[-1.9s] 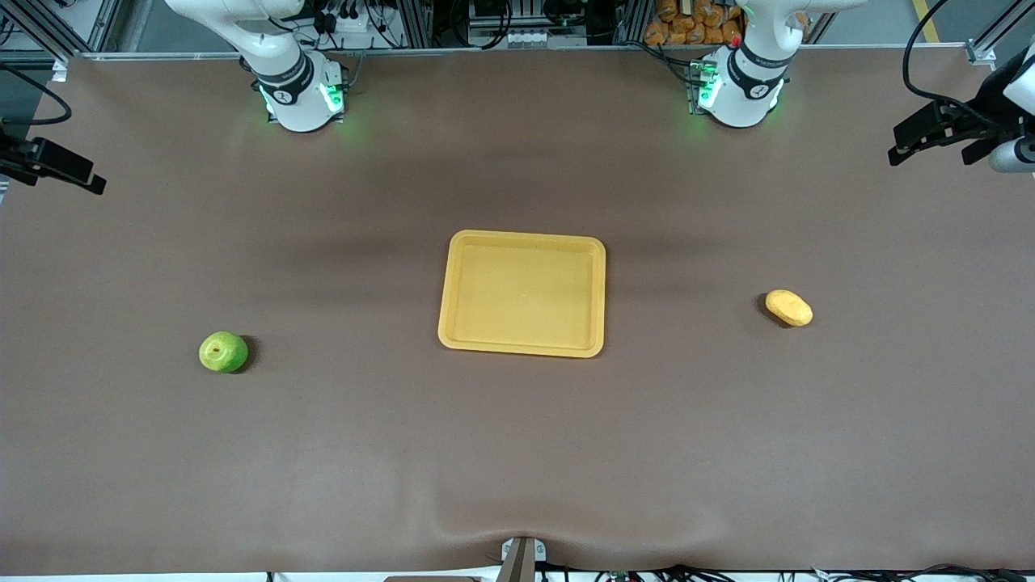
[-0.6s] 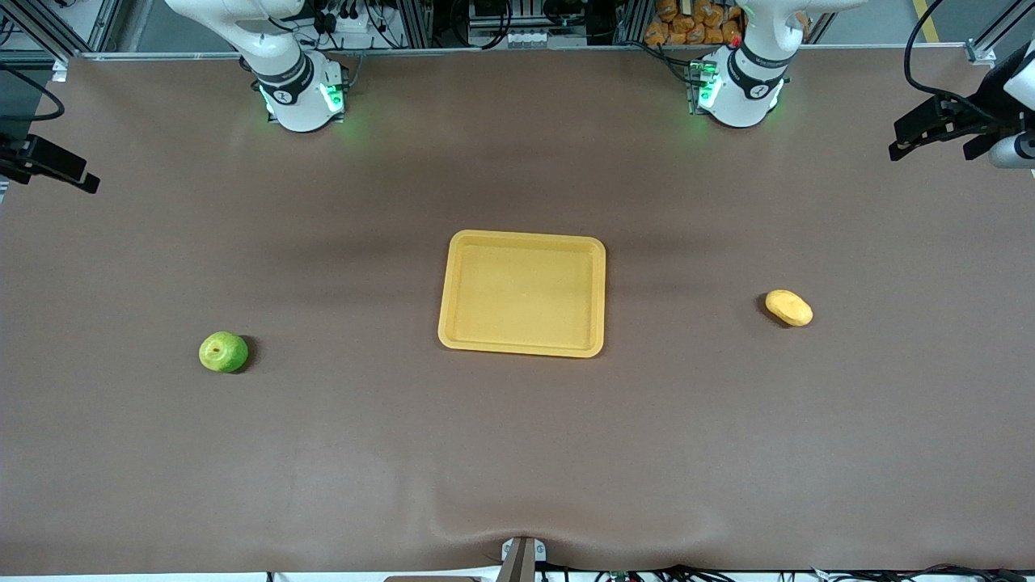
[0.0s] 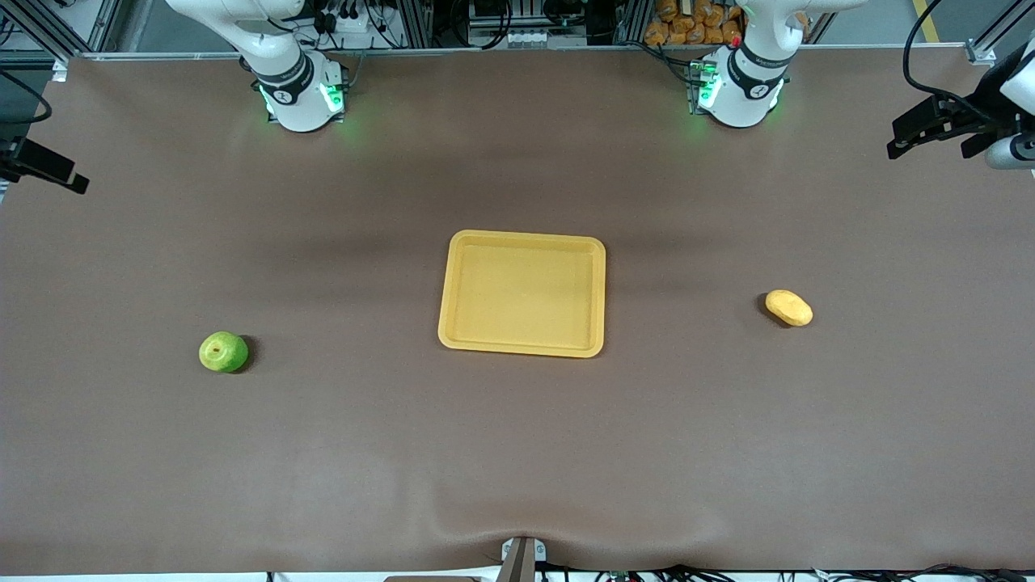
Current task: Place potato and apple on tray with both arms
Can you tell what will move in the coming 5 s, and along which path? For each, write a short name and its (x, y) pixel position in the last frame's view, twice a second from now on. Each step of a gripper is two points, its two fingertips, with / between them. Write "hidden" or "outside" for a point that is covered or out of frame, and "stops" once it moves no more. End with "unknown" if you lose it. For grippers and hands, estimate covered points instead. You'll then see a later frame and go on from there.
robot's left gripper: (895, 158)/(966, 156) (882, 176)/(950, 174) (862, 202)/(925, 200) (837, 239)/(895, 231) (830, 266)/(878, 251) (838, 282)/(879, 260) (820, 308)/(851, 280) (805, 321)/(828, 289) (798, 321)/(820, 289) (789, 326)/(811, 294) (784, 324)/(800, 302)
robot's right gripper: (23, 176)/(84, 187) (15, 175)/(76, 187) (17, 176)/(77, 188) (31, 185)/(91, 196) (99, 263)/(154, 271) (117, 308)/(162, 320) (140, 324)/(182, 336) (155, 338)/(199, 347) (190, 341)/(228, 348) (199, 339)/(237, 344) (200, 351)/(239, 356)

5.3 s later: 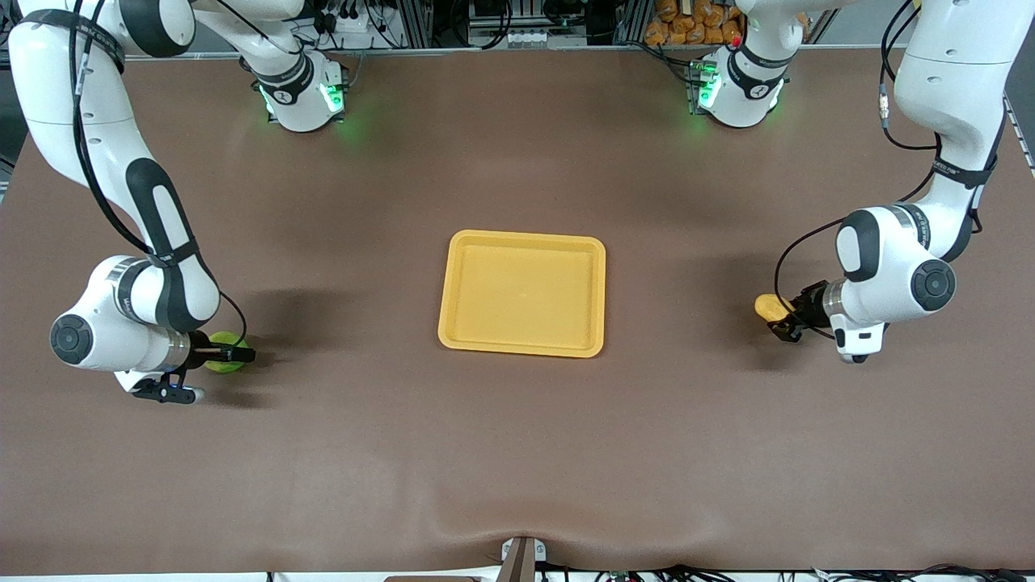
green apple: (223, 352) (223, 352) (222, 351) (218, 351) (267, 341) (341, 326) (410, 311) (431, 305) (452, 298) (471, 293) (471, 293)
yellow potato: (776, 312) (734, 322) (673, 316) (626, 302) hidden hidden hidden hidden hidden (577, 293) (577, 293)
robot's left gripper: (776, 326)/(789, 308) (736, 338)/(751, 320) (672, 334)/(692, 320) (616, 319)/(640, 310) (577, 310)/(601, 303) (569, 302)/(593, 296) (572, 300)/(597, 293) (566, 303)/(607, 292) (593, 313)/(637, 299) (653, 307)/(705, 293) (773, 284)/(833, 271)
robot's right gripper: (212, 350)/(250, 355) (212, 349)/(250, 354) (214, 348)/(249, 351) (204, 352)/(242, 352) (253, 345)/(296, 335) (348, 319)/(392, 313) (389, 307)/(432, 310) (399, 303)/(442, 304) (425, 299)/(466, 298) (449, 291)/(488, 292) (450, 289)/(490, 291)

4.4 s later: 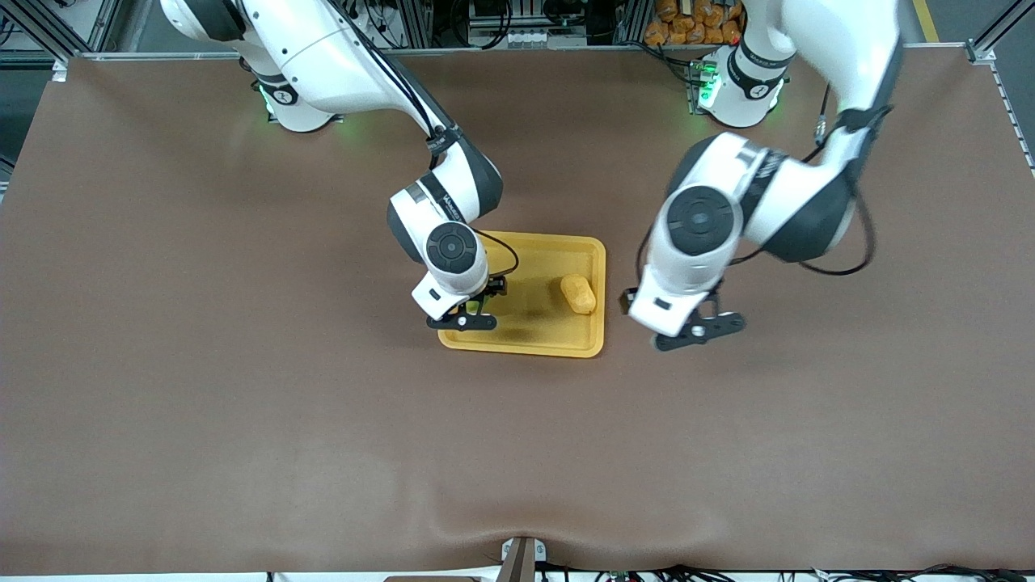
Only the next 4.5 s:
robot's left gripper: (643, 308)/(695, 294) (762, 288)/(821, 276) (853, 239)/(918, 222) (925, 209)/(997, 194) (902, 197)/(975, 185) (901, 180)/(976, 171) (897, 178)/(972, 170) stops
robot's right gripper: (450, 291)/(489, 292) (450, 289)/(489, 291) (450, 290)/(491, 292) (416, 283)/(464, 288) (279, 305)/(330, 315) (119, 270)/(173, 279) (51, 212)/(114, 219) (28, 197)/(91, 203) (32, 186)/(96, 191) (36, 184)/(99, 188)

